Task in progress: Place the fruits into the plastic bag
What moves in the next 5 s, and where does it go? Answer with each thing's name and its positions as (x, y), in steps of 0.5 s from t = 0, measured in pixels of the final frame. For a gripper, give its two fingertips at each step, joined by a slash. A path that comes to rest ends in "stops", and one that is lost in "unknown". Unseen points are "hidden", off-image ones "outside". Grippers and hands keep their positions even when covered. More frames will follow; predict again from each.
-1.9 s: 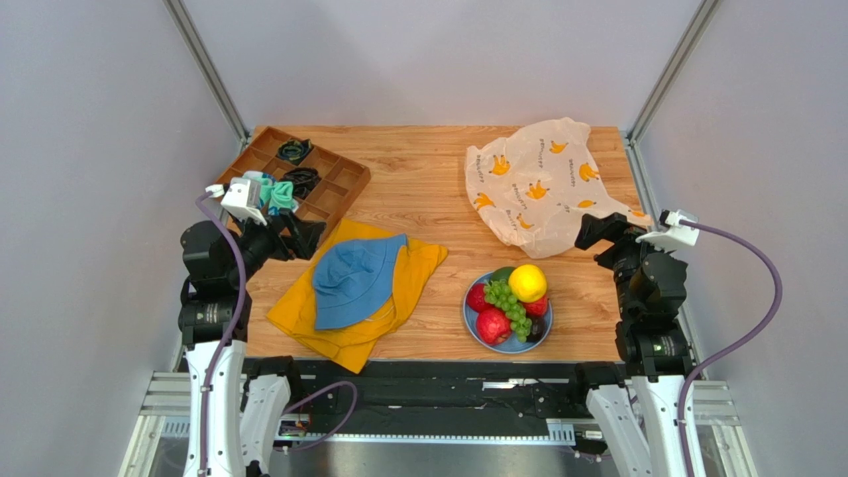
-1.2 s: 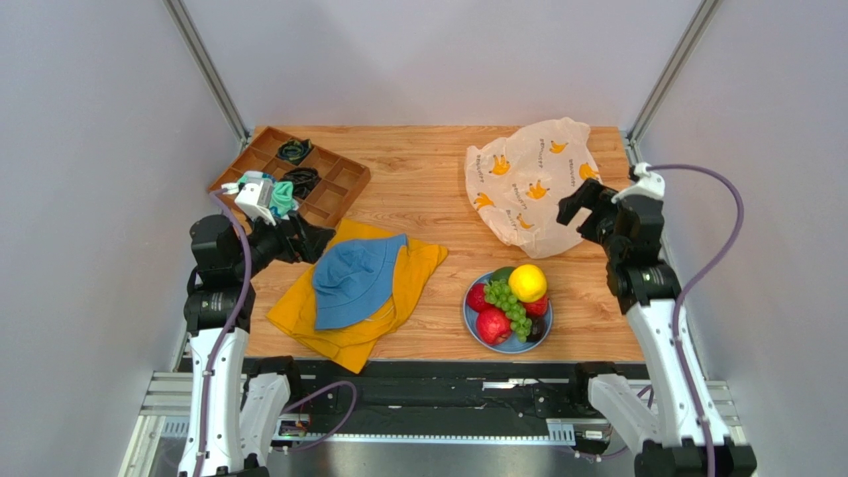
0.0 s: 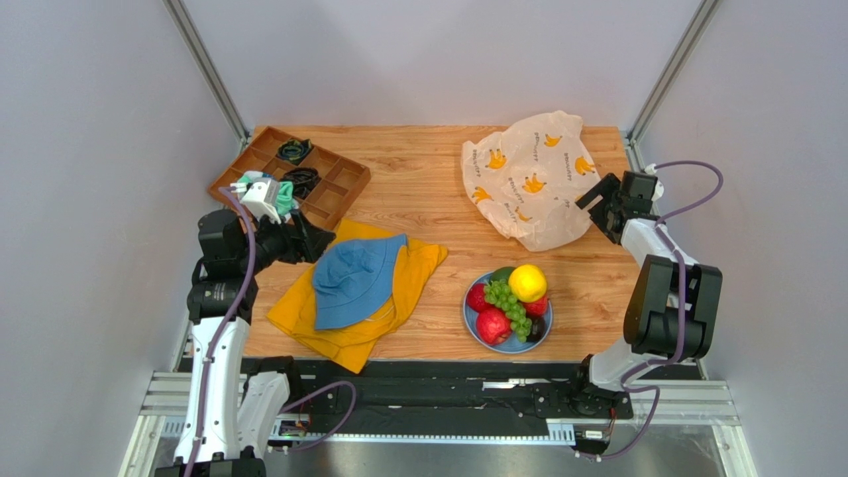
plastic bag with banana print: (531, 180) (525, 173) (517, 163) (455, 200) (448, 212) (449, 216) (455, 218) (464, 213) (450, 216) (450, 222) (449, 226)
robot's left gripper: (309, 231)/(333, 233) (311, 231)/(334, 234) (347, 231)/(368, 237) (402, 189)/(423, 191) (437, 186)/(459, 185) (465, 195)/(485, 193) (481, 211)/(482, 211) (464, 189)/(464, 189) (439, 189)/(439, 189) (434, 193)/(434, 193) (435, 197)/(435, 197)
robot's right gripper: (581, 202)/(602, 225) (583, 179)/(598, 193) (562, 154)/(562, 154) (492, 205)/(492, 205) (467, 229)/(467, 229) (463, 239)/(463, 239) (463, 240)/(463, 240) (462, 245)/(492, 225) (480, 217)/(515, 198) (503, 206)/(536, 208) (505, 197)/(541, 189)

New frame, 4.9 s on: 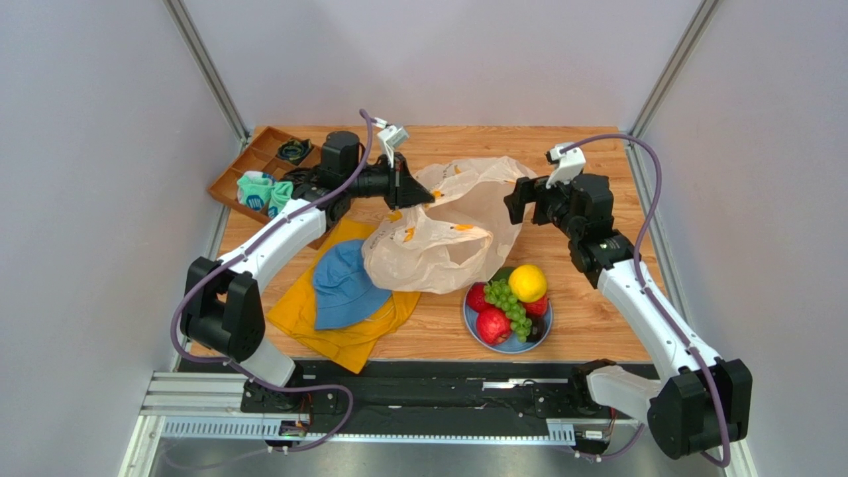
plastic bag with banana print: (448, 227) (457, 222) (463, 221) (460, 222) (448, 219) (445, 217) (445, 214) (456, 205) (473, 197) (468, 202) (460, 208)
robot's left gripper: (435, 198)/(435, 198) (447, 192)/(447, 192) (431, 156)/(446, 163) (405, 213)/(425, 222) (444, 271)/(460, 281) (452, 279)/(470, 284) (461, 270)/(470, 271) (446, 237)/(446, 237) (435, 203)/(435, 203) (428, 216)/(428, 216) (423, 219)/(423, 219)
robot's right gripper: (505, 198)/(542, 190) (521, 189)/(522, 189) (559, 192)/(559, 192) (523, 201)/(524, 201) (514, 199)/(515, 199) (515, 197)/(515, 197) (515, 197)/(515, 197) (527, 194)/(527, 194) (544, 193)/(544, 193) (532, 201)/(541, 201) (506, 218)/(547, 216)

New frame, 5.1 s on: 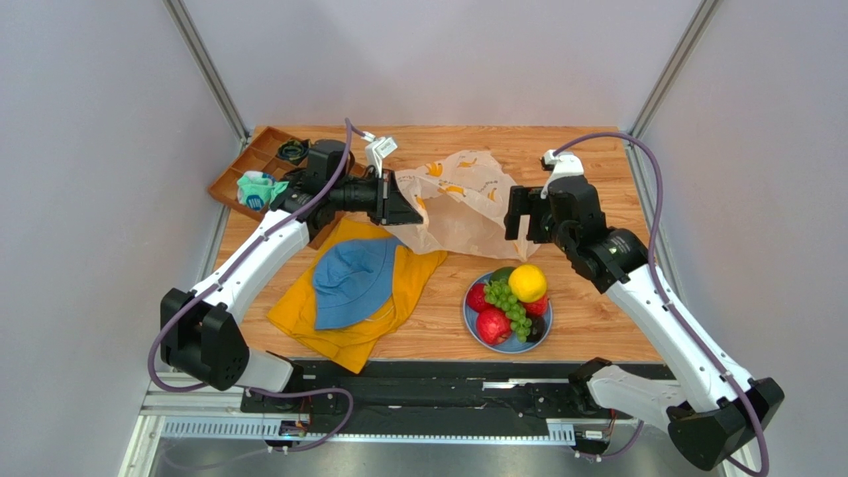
plastic bag with banana print: (458, 208) (458, 211) (458, 211) (458, 211) (460, 211) (462, 210) (465, 212) (472, 207) (473, 202) (481, 201) (486, 200)
yellow lemon: (527, 282) (527, 282) (527, 282) (527, 282) (529, 282) (504, 257) (474, 230) hidden (490, 207) stops
robot's left gripper: (422, 219)/(422, 219) (420, 220)/(420, 220) (420, 220)/(420, 220) (420, 220)/(420, 220) (420, 220)/(420, 220) (421, 222)/(421, 222) (424, 224)/(424, 224) (439, 223)/(439, 223) (439, 201)/(439, 201) (433, 207)/(433, 207) (429, 212)/(429, 212)
robot's right gripper: (507, 220)/(548, 218) (512, 263)/(552, 264) (509, 275)/(547, 281) (510, 276)/(546, 282) (515, 276)/(544, 281) (511, 251)/(540, 253) (460, 227)/(489, 225) (437, 204)/(463, 205) (470, 201)/(497, 205) (488, 208)/(519, 209) (481, 208)/(515, 208)

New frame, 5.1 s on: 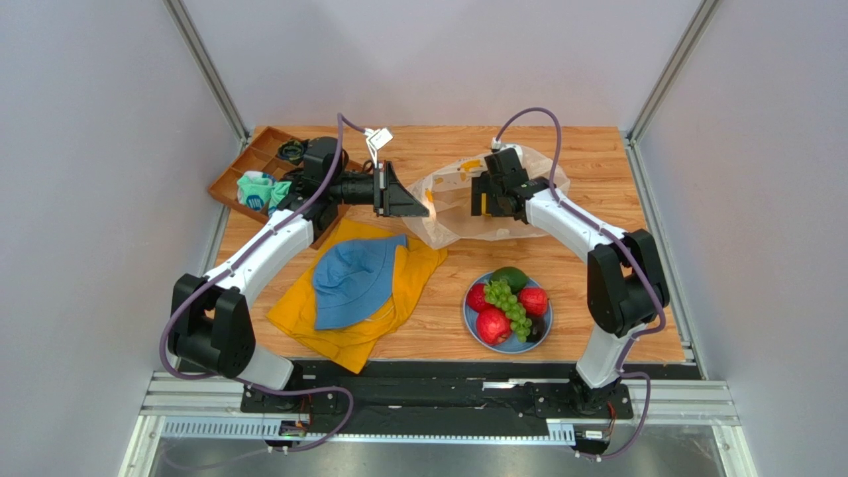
green grape bunch: (509, 306) (509, 306) (509, 306) (509, 306) (509, 306) (509, 306) (509, 306) (509, 305) (508, 299) (500, 262) (492, 237)
robot's right gripper: (480, 209)/(513, 208) (453, 212)/(484, 204) (457, 230)/(485, 216) (498, 272)/(521, 265) (505, 293)/(519, 290) (510, 300)/(521, 298) (510, 297)/(521, 296) (513, 298)/(515, 297) (515, 289)/(516, 289) (509, 246)/(510, 246) (501, 218)/(502, 218)

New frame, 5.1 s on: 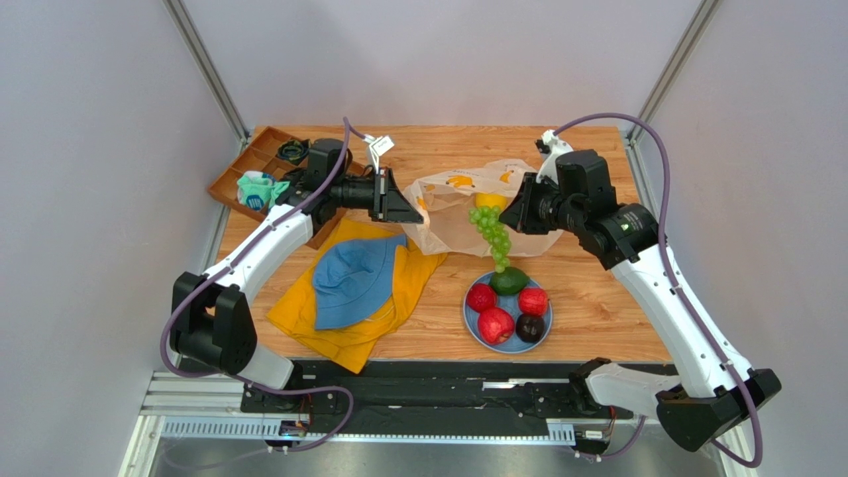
plastic bag with banana print: (486, 208) (486, 208) (486, 209) (485, 210) (485, 210) (478, 205) (477, 204) (474, 203) (470, 201) (472, 209) (474, 208)
green grape bunch: (492, 235) (486, 217) (477, 215) (480, 228) (466, 211) (464, 186) (460, 208) (462, 214) stops
robot's right gripper: (502, 217)/(503, 217) (497, 199)/(497, 199) (488, 200)/(489, 200) (491, 214)/(492, 214) (476, 196)/(476, 197) (469, 174)/(469, 174) (460, 201)/(461, 201) (461, 196)/(479, 197) (453, 199)/(474, 200) (442, 200)/(463, 198) (459, 224)/(479, 220)

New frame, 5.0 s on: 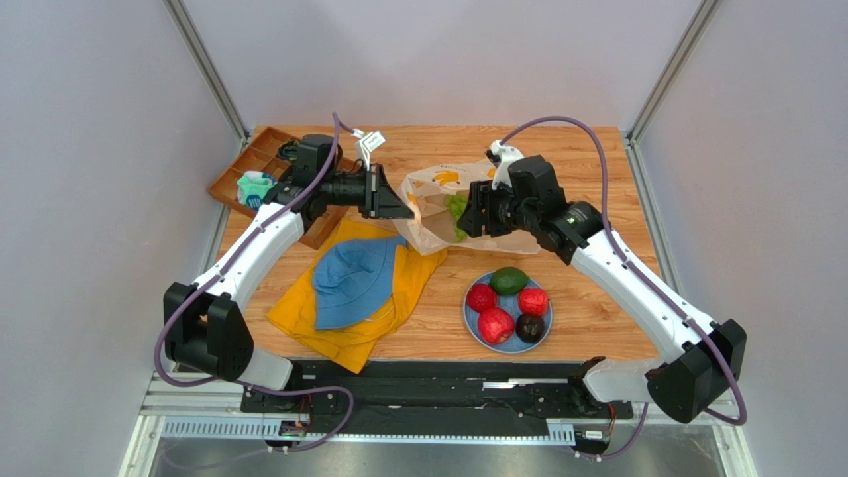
dark red apple: (481, 298) (481, 298) (481, 298) (482, 298) (485, 299) (481, 297) (470, 287) (456, 247) (462, 213) (475, 215) (465, 223)
robot's right gripper: (459, 224)/(479, 220) (473, 291)/(493, 285) (470, 295)/(496, 289) (469, 292)/(497, 287) (471, 300)/(498, 295) (470, 298)/(494, 294) (465, 294)/(486, 286) (448, 249)/(467, 240) (454, 212)/(477, 209) (463, 215)/(486, 212) (453, 215)/(481, 212)

